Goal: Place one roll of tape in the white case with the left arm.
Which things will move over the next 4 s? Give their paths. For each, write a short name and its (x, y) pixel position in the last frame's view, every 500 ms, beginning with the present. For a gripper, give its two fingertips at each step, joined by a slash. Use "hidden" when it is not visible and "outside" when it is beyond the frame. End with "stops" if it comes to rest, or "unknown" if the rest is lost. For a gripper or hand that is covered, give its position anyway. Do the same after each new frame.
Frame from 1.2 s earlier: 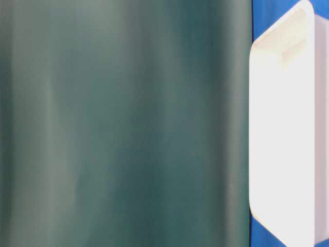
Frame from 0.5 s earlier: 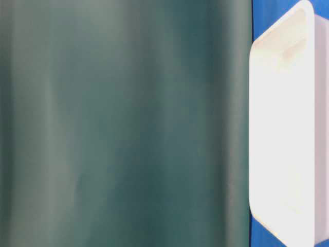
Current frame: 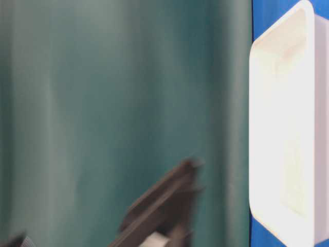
red tape roll: hidden hidden hidden hidden (266, 138) (291, 142) (294, 141) stops
black and white gripper: (201, 163)/(196, 162) outside outside outside (284, 133)/(281, 130) (303, 135)/(301, 132) (272, 150)/(268, 146) (200, 195)/(195, 192) (129, 241)/(122, 239)

